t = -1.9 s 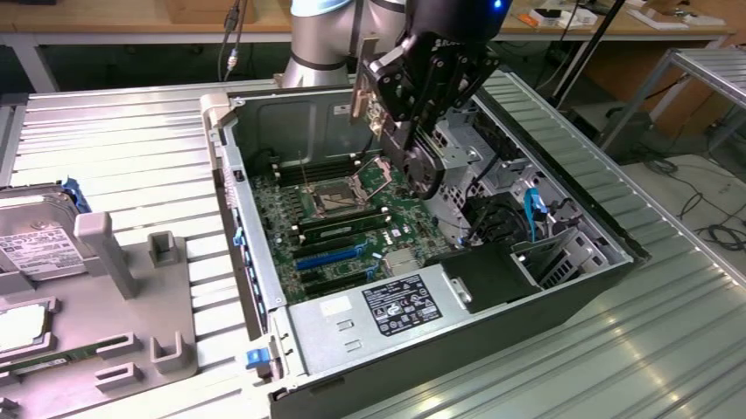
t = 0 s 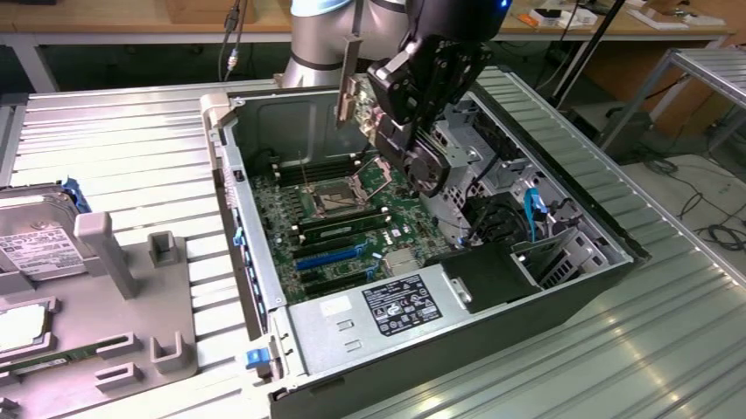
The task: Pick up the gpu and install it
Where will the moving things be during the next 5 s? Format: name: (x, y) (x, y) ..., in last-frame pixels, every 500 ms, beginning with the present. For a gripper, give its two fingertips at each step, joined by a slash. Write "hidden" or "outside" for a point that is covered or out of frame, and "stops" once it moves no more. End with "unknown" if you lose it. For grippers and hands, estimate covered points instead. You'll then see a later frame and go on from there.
graphics card with black fan: (393, 135) (391, 134) (389, 134) (387, 134) (385, 134) (383, 134) (382, 134) (380, 135) stops

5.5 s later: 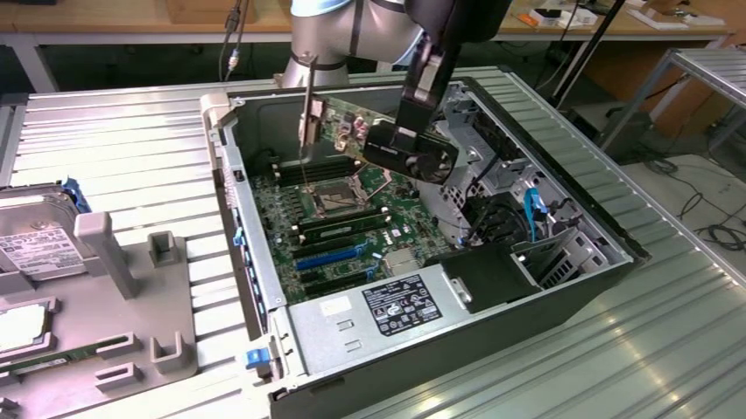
graphics card with black fan: (375, 139) (375, 140) (374, 141) (373, 143) (373, 144) (372, 145) (372, 147) (372, 149) stops

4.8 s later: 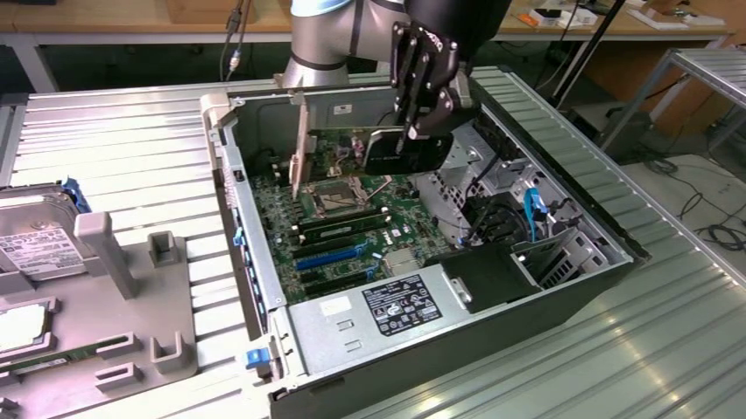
graphics card with black fan: (373, 154) (373, 156) (374, 158) (375, 160) (375, 163) (375, 160) (373, 163) (371, 169) (367, 173) (365, 175) (362, 178)
gripper: (399, 136)/(405, 148) (398, 137)/(405, 148) (398, 137)/(406, 148) (398, 138)/(406, 149) (397, 138)/(406, 149) (397, 138)/(406, 149) (397, 141)/(404, 152) (395, 148)/(402, 159) (393, 152)/(400, 163) (391, 153)/(398, 164) (387, 157)/(394, 168)

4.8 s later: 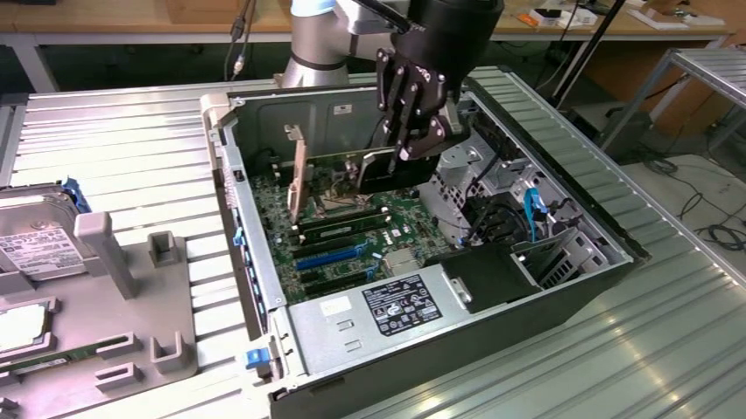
graphics card with black fan: (364, 177) (360, 181) (357, 185) (353, 190) (351, 195) (353, 197) (352, 201) (349, 207) (344, 214) (340, 219) (339, 223)
gripper: (389, 156)/(396, 167) (385, 160)/(391, 171) (382, 165)/(387, 176) (378, 172)/(383, 183) (373, 177)/(378, 188) (375, 179)/(379, 190) (374, 184)/(378, 195) (371, 190)/(375, 201) (365, 198)/(369, 209) (361, 204)/(365, 215) (359, 211)/(363, 222)

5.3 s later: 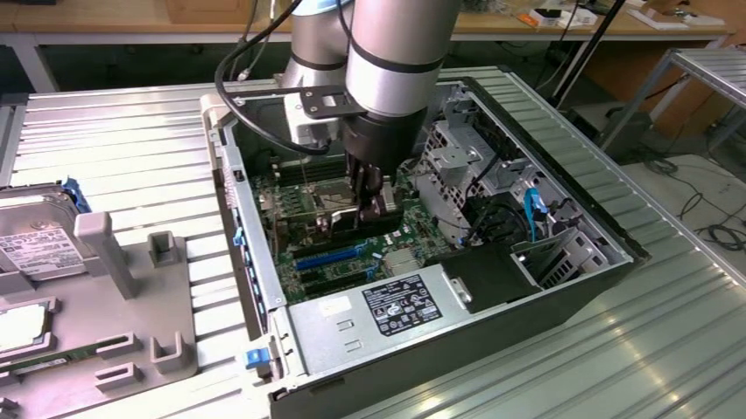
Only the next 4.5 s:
graphics card with black fan: (338, 226) (338, 227) (336, 230) (334, 237) (332, 242) (331, 242) stops
gripper: (359, 212)/(363, 223) (358, 212)/(362, 223) (357, 215)/(360, 226) (354, 221)/(358, 232) (352, 227)/(356, 237) (352, 228)/(355, 239) (350, 228)/(354, 238) stops

